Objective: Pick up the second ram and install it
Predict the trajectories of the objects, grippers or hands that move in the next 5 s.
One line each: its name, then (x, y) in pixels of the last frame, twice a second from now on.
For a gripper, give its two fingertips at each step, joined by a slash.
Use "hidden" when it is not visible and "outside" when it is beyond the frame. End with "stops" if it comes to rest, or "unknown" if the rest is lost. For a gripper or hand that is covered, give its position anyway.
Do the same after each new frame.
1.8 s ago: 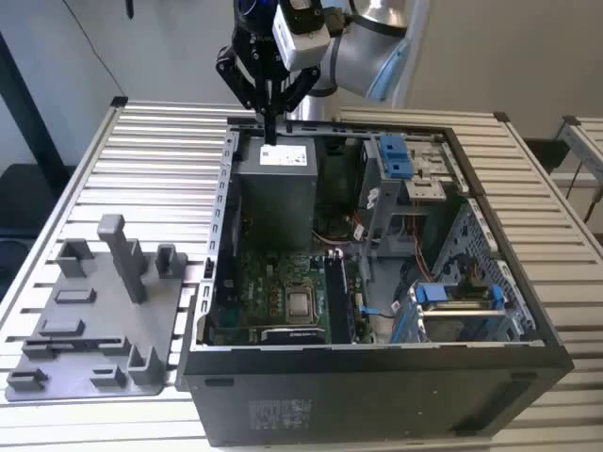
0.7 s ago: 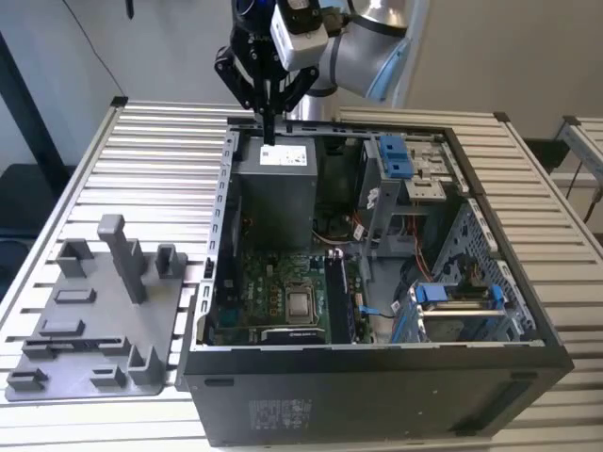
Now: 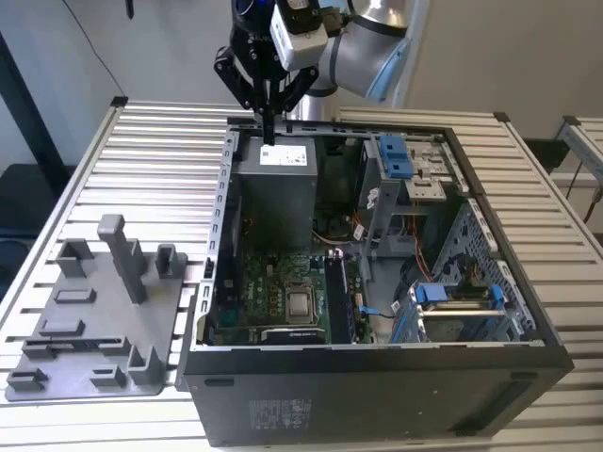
black two-finger gripper: (267, 144)/(271, 144) (266, 144)/(271, 144) (264, 144)/(269, 144) (260, 144)/(265, 144) (256, 144)/(261, 144) (253, 144)/(257, 144) (245, 144)/(250, 144) (238, 144)/(243, 144) (231, 144)/(236, 144) (225, 144)/(230, 144) (218, 145)/(223, 145)

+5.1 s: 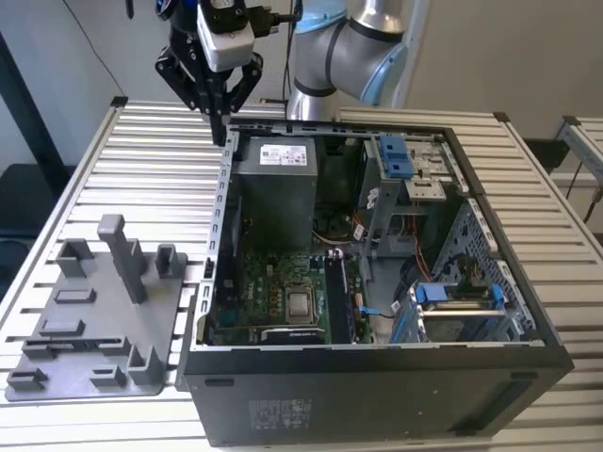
black two-finger gripper: (217, 145)/(221, 145) (204, 145)/(209, 145) (190, 145)/(195, 145) (176, 145)/(181, 145) (167, 146)/(171, 146) (157, 146)/(162, 146) (148, 147)/(153, 147) (138, 147)/(143, 147) (128, 147)/(132, 147) (117, 148)/(122, 148) (107, 148)/(111, 148)

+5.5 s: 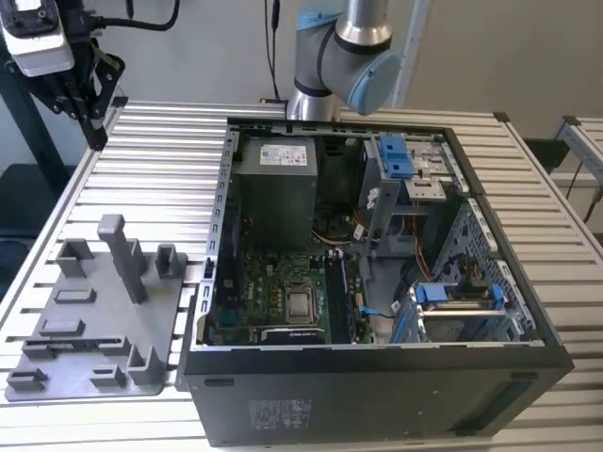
black two-finger gripper: (96, 149)/(101, 149) (85, 150)/(90, 150) (74, 150)/(79, 150) (66, 152)/(71, 152) (63, 154)/(68, 154) (59, 156)/(64, 156) (55, 164)/(60, 164) (51, 171)/(56, 171) (47, 179)/(52, 179) (42, 187)/(46, 187) (36, 196)/(41, 196)

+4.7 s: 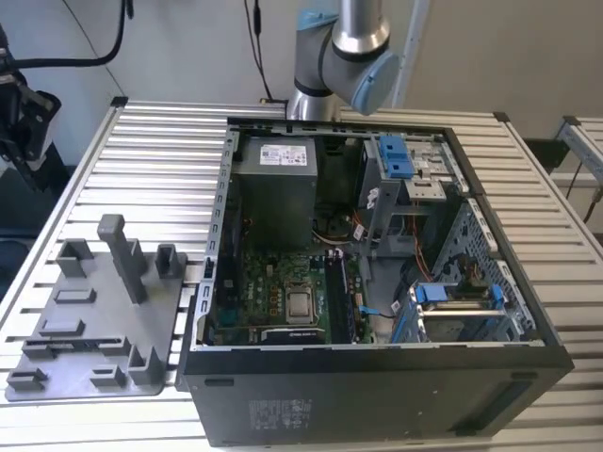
black two-finger gripper: (40, 190)/(44, 190) (34, 199)/(39, 199) (29, 209)/(33, 209) (22, 221)/(27, 221) (16, 233)/(21, 233) (13, 240)/(18, 240) stops

